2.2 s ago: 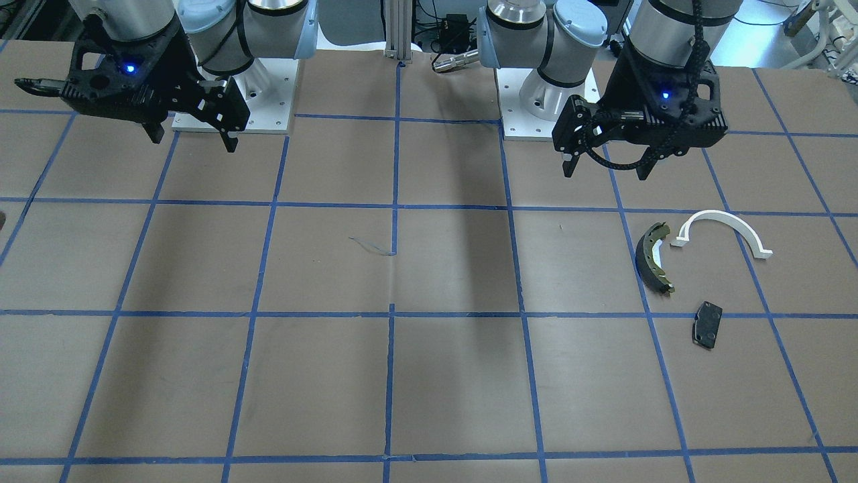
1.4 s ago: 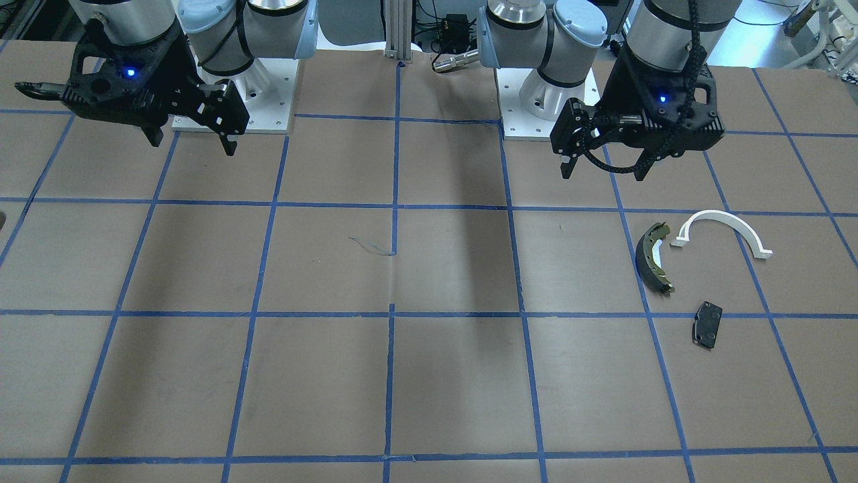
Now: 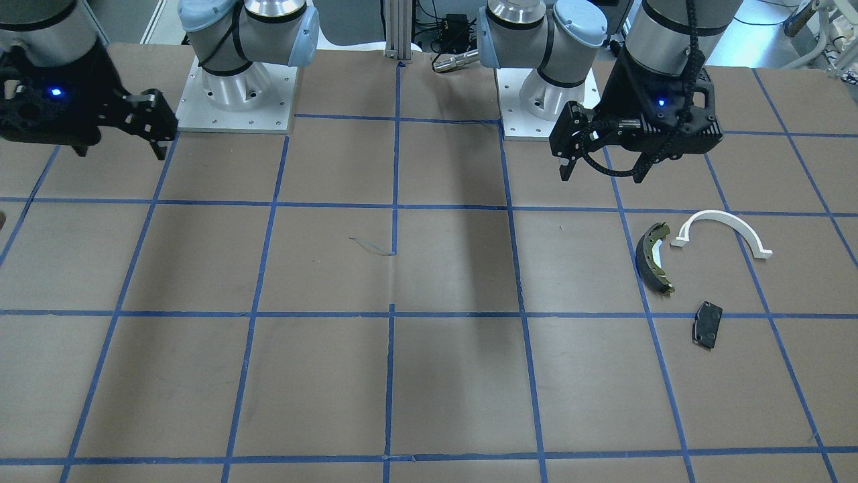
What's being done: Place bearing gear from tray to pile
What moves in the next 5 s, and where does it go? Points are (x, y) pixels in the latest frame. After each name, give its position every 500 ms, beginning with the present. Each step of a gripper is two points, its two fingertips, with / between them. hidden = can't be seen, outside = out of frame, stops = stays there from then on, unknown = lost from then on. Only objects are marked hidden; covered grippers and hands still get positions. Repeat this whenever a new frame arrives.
robot's right gripper: (142, 156)/(68, 154) (20, 184)/outside outside outside outside outside outside outside outside outside (81, 262)/(65, 264)

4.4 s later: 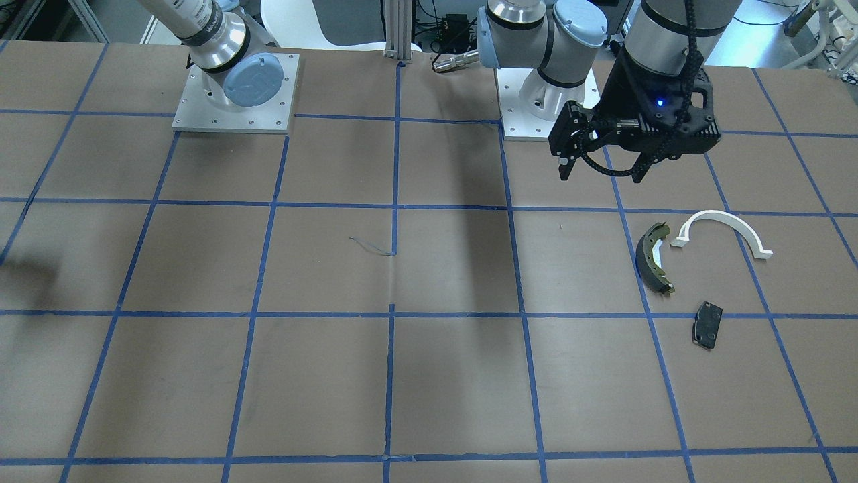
robot's left gripper: (630, 179)/(565, 177) (634, 179)/(568, 176) (637, 178)/(572, 176) (637, 179)/(572, 177) (636, 179)/(571, 178) (636, 183)/(571, 183) (578, 215)/(515, 217) (496, 264)/(439, 261) (461, 299)/(410, 294) (454, 309)/(407, 304) (449, 309)/(409, 305)
robot's right gripper: outside (43, 255)/(27, 258) (240, 281)/(226, 280) (385, 294)/(372, 291) (425, 295)/(412, 292) (392, 306)/(346, 299) (235, 311)/(175, 313) (52, 277)/outside outside outside outside

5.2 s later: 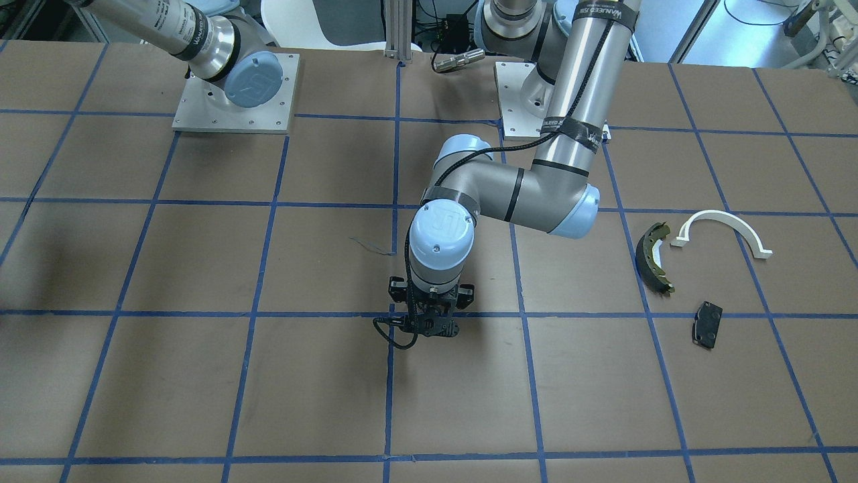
robot's left gripper: (446, 308)/(410, 305) (437, 306)/(414, 303) (442, 309)/(430, 307) (559, 321)/(546, 320) (654, 318)/(642, 316) (677, 312)/(664, 309) (694, 317)/(651, 306) (669, 322)/(617, 308) (623, 316)/(571, 305) (581, 310)/(530, 302) (548, 306)/(497, 301)
robot's right gripper: outside outside outside outside outside outside (64, 253)/(48, 255) (251, 275)/(236, 273) (388, 295)/(374, 293) (409, 310)/(382, 308) (337, 304)/(275, 302)

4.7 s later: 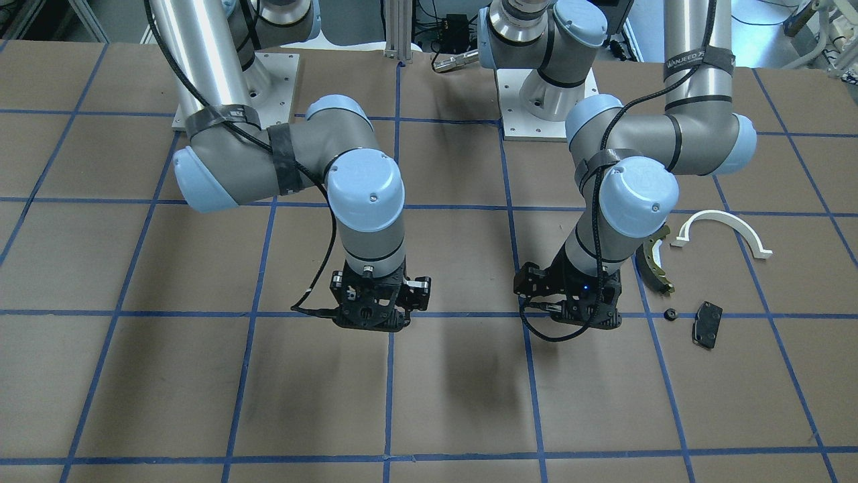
robot's left gripper: (576, 309)/(525, 302) (524, 305)/(473, 301) (447, 307)/(397, 306) (422, 319)/(377, 317) (416, 327)/(381, 326) (415, 329)/(392, 328) (412, 327)/(397, 327) (412, 328)/(399, 328) (455, 335)/(443, 334) (572, 334)/(559, 331) (679, 324)/(666, 321)
robot's right gripper: (401, 314)/(361, 311) (296, 285)/(229, 285) (243, 187)/(170, 190) (235, 160)/(160, 162) (231, 157)/(156, 157) (232, 158)/(156, 158) (234, 160)/(158, 161) (228, 161)/(151, 160) stops

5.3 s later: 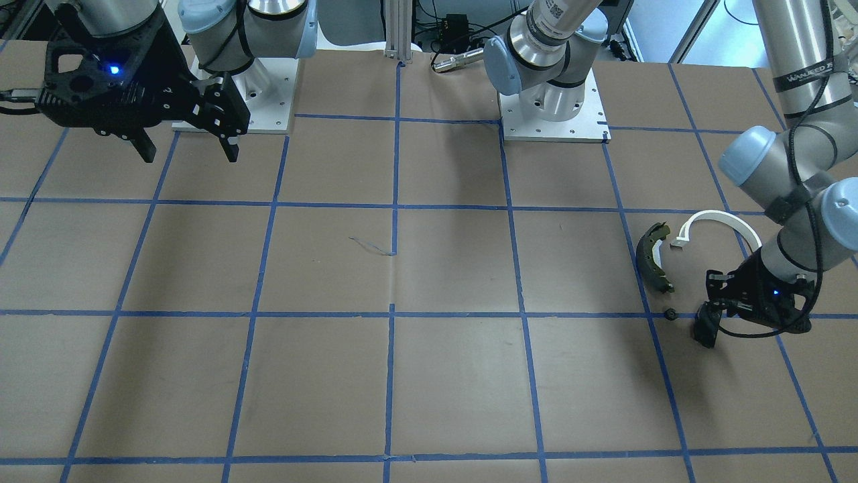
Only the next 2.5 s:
robot's left gripper: (722, 314)/(709, 310) (701, 293)/(690, 290) (712, 291)/(682, 282) (716, 287)/(663, 270) (661, 240)/(598, 227) (623, 199)/(555, 190)

